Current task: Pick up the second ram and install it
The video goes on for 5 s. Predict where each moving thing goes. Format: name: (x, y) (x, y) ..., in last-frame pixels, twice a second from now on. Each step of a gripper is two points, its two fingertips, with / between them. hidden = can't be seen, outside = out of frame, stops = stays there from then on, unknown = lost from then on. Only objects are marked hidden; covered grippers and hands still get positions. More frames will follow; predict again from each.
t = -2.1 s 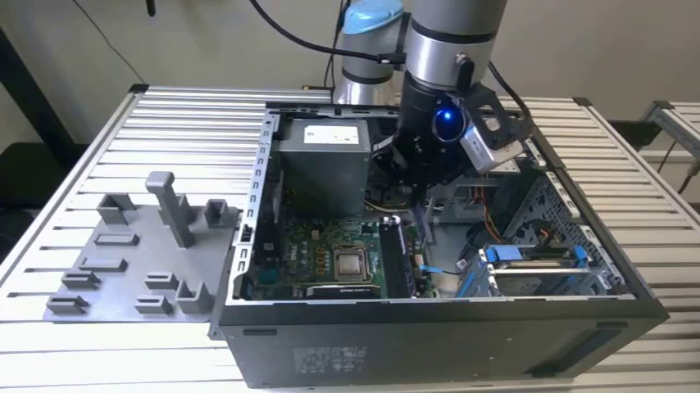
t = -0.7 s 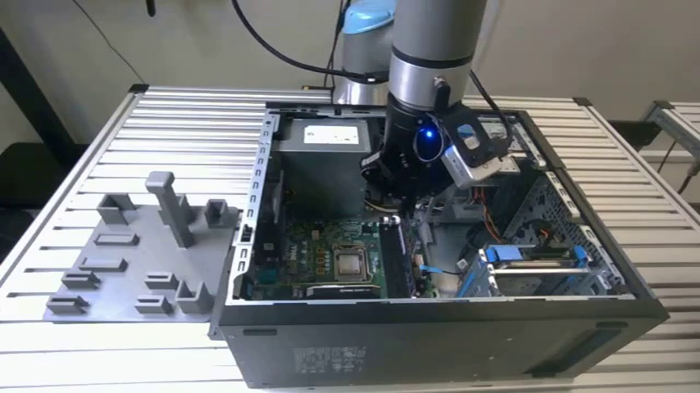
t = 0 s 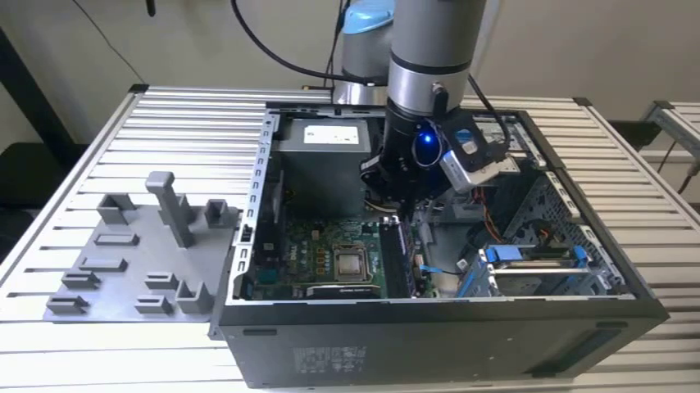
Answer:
RAM stick: (407, 236) (407, 236) (406, 236) (404, 238) (402, 240) (399, 241) (397, 243) (396, 244) (397, 245) (396, 248) (396, 252)
gripper: (407, 217)/(403, 217) (407, 217)/(403, 217) (407, 217)/(403, 217) (406, 219)/(403, 219) (404, 221)/(400, 221) (400, 224)/(396, 224) (395, 226)/(391, 226) (393, 228)/(390, 228) (393, 228)/(390, 228) (394, 232)/(390, 233) (393, 237)/(390, 237)

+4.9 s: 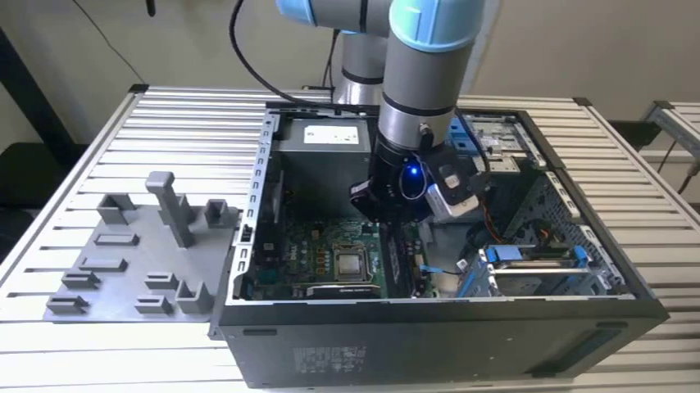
gripper: (393, 236)/(390, 236) (392, 240)/(389, 240) (392, 243)/(389, 243) (392, 247)/(389, 247) stops

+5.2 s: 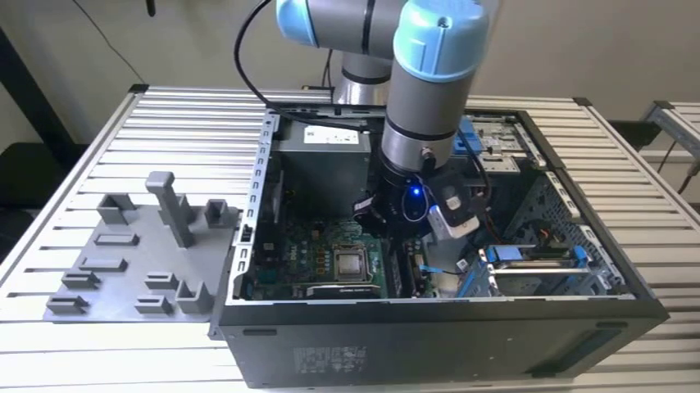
gripper: (395, 251)/(392, 251) (395, 251)/(392, 251) (395, 251)/(392, 251) (395, 251)/(392, 251) (394, 252)/(391, 252) (394, 251)/(391, 252) (398, 248)/(390, 248) (401, 239)/(392, 239) (402, 231)/(393, 231) stops

